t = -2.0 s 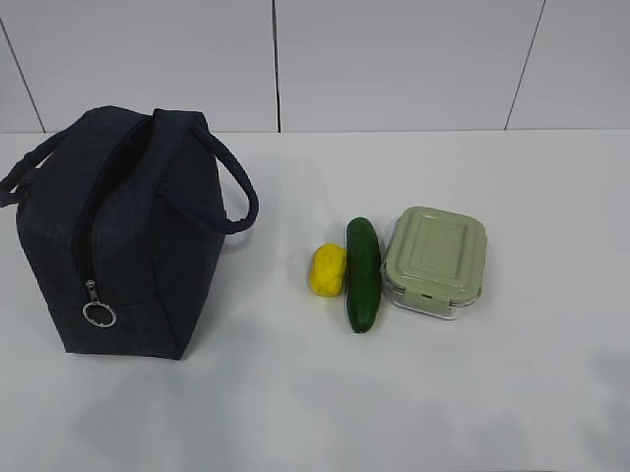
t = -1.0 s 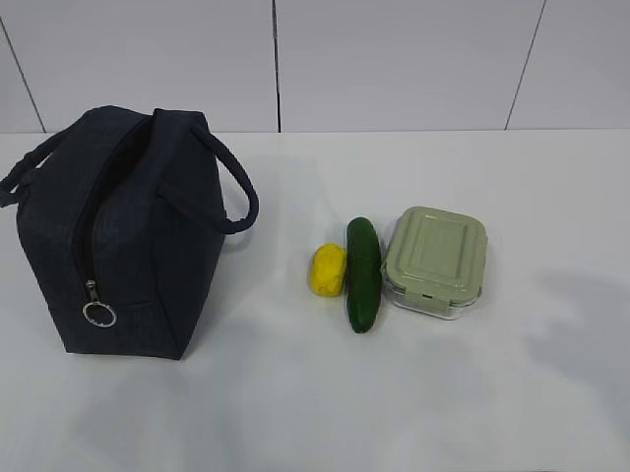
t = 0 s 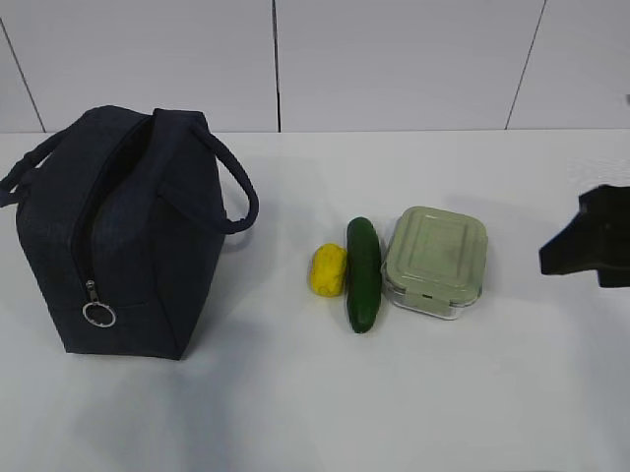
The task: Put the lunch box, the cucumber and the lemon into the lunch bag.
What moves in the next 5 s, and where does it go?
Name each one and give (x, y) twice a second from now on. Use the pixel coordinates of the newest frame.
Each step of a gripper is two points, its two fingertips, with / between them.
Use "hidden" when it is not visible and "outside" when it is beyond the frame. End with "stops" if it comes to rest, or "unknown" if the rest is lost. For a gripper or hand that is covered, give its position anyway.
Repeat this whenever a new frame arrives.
green-lidded lunch box: (435, 262) (435, 262) (435, 262) (435, 262) (435, 262) (435, 262) (431, 261) (428, 261) (422, 259) stops
green cucumber: (363, 274) (363, 274) (363, 274) (363, 274) (363, 274) (363, 274) (361, 274) (359, 273) (353, 271) stops
robot's right gripper: (546, 267)/(595, 277) (488, 231)/(517, 259) (518, 217)/(531, 252) (513, 226)/(525, 261) (516, 213)/(531, 248) (499, 241)/(513, 281) (481, 235)/(493, 273) (455, 248)/(468, 284) (443, 244)/(456, 280) stops

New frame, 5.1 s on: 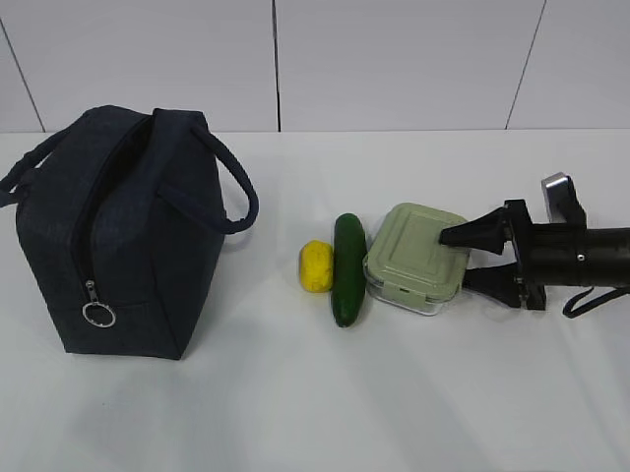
green-lidded lunch box: (417, 258) (415, 258) (411, 257) (409, 255) (408, 255) (407, 255) (407, 256) (406, 259) (405, 263) (406, 258) (408, 248)
robot's right gripper: (440, 243)/(454, 277) (437, 239)/(450, 274) (427, 251)/(443, 283) (429, 252)/(439, 275) (429, 252)/(439, 275) (429, 252)/(439, 275) (428, 252)/(438, 273) (427, 253)/(436, 275) (426, 258)/(436, 279) (425, 264)/(435, 284) (429, 246)/(439, 266)

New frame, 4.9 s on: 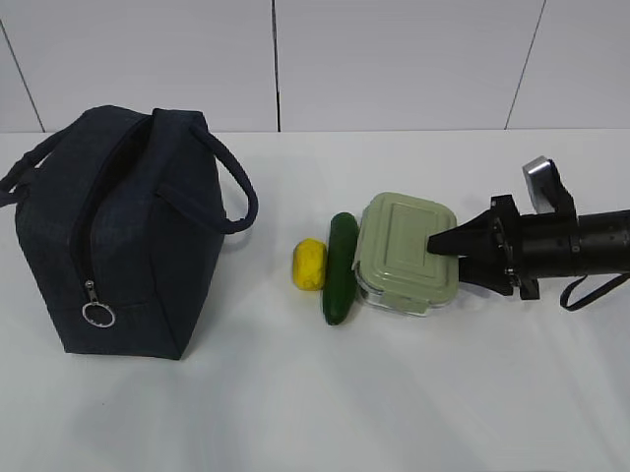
navy lunch bag: (122, 230) (122, 230) (122, 230) (122, 230) (122, 230) (131, 220) (147, 204) (162, 187) (169, 178) (169, 174) (169, 171)
green-lidded lunch box: (407, 254) (411, 232) (407, 219) (396, 200) (385, 181) (357, 154) (318, 122) (278, 91) (256, 88) (246, 109) (237, 130)
robot's left gripper: outside outside outside outside outside outside/(32, 155) (57, 175)/(76, 169) (116, 109)/(117, 109) (152, 73)/(152, 72) (170, 62)/(170, 62) (183, 82)/(183, 82)
robot's right gripper: (428, 250)/(438, 269) (432, 228)/(443, 248) (436, 211)/(446, 232) (433, 188)/(443, 211) (410, 177)/(419, 202) (387, 164)/(396, 191) (349, 108)/(357, 138) (303, 62)/(312, 96) (295, 76)/(307, 106) (287, 132)/(300, 160) (241, 127)/(257, 154)

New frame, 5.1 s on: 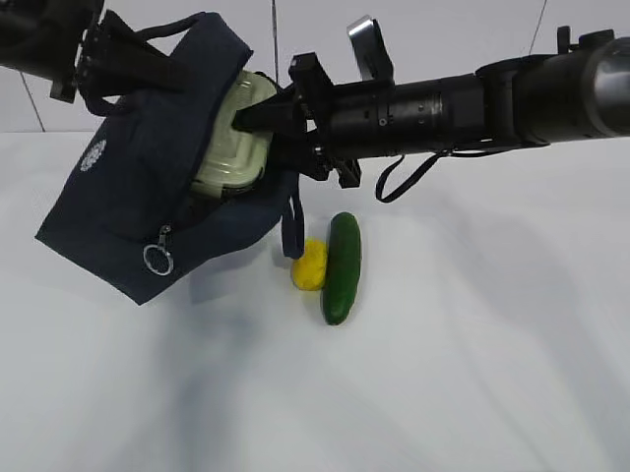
navy lunch bag: (169, 170) (164, 189) (156, 204) (146, 213) (144, 216) stops
green-lidded lunch box: (234, 135) (208, 169) (193, 189) hidden hidden hidden hidden (169, 218) stops
green cucumber: (342, 268) (342, 268) (344, 268) (348, 268) (358, 266) stops
robot's left gripper: (187, 85)/(187, 85) (207, 96)/(207, 96) (200, 126)/(200, 126) (203, 158)/(203, 158) (203, 161)/(204, 161) (205, 162)/(205, 162) (196, 160)/(196, 160) (173, 145)/(173, 145) (167, 148)/(167, 148) (167, 149)/(167, 149) (165, 154)/(166, 154)
robot's right gripper: (233, 126)/(250, 152) (192, 147)/(210, 170) (184, 191)/(201, 211) (176, 202)/(192, 221) (178, 202)/(195, 222) (172, 195)/(192, 221) (169, 191)/(186, 218) (172, 194)/(196, 218) (226, 197)/(262, 209) (336, 222)/(376, 223) (339, 235)/(385, 236)

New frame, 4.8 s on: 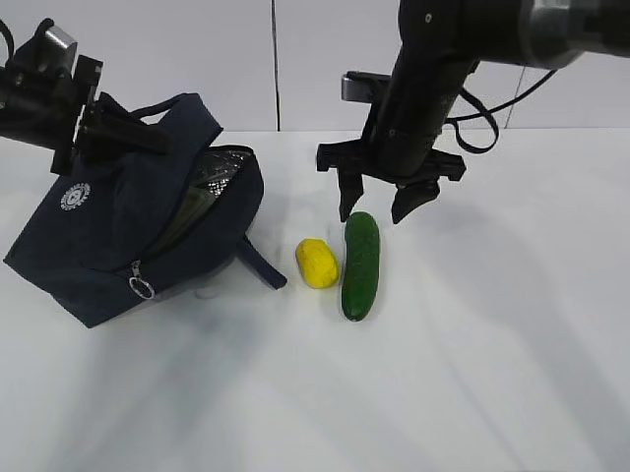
green cucumber: (361, 265) (361, 265) (361, 265) (361, 265) (357, 245) (353, 225) (280, 212) (217, 198) (207, 185) hidden hidden
robot's right gripper: (342, 218)/(386, 219) (334, 244)/(379, 245) (336, 257)/(380, 256) (337, 265)/(381, 264) (345, 264)/(374, 264) (344, 238)/(370, 238) (245, 181)/(270, 191) (203, 195)/(224, 210) (184, 169)/(204, 185) (179, 166)/(206, 188) (178, 181)/(210, 204)

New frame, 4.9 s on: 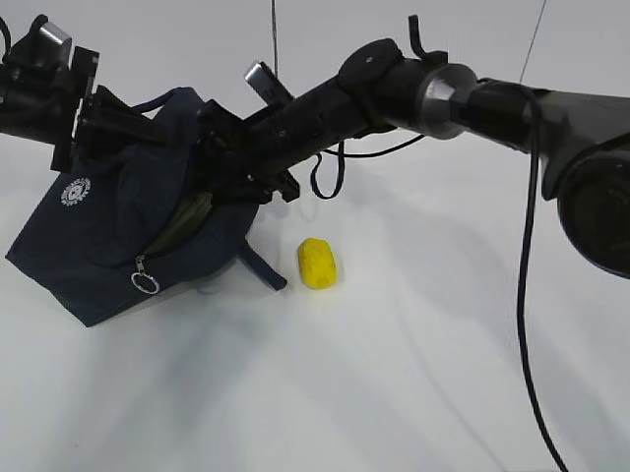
yellow lemon: (317, 263) (317, 263) (317, 263) (317, 263) (317, 263) (317, 263) (315, 264) (305, 266) (249, 241) (198, 216) (190, 210)
robot's left gripper: (169, 141)/(169, 141) (166, 149)/(166, 149) (165, 153)/(165, 153) (165, 154)/(165, 154) (164, 156)/(164, 155) (164, 156)/(164, 156) (164, 156)/(164, 156) (163, 160)/(163, 160) (148, 178)/(148, 178) (158, 161)/(158, 161) (159, 160)/(159, 160)
robot's right gripper: (175, 177)/(207, 200) (219, 196)/(256, 209) (281, 206)/(320, 208) (280, 230)/(326, 228) (284, 248)/(330, 247) (285, 260)/(328, 259) (290, 261)/(327, 260) (289, 265)/(314, 265) (240, 223)/(267, 229) (176, 206)/(201, 220) (161, 193)/(207, 220)

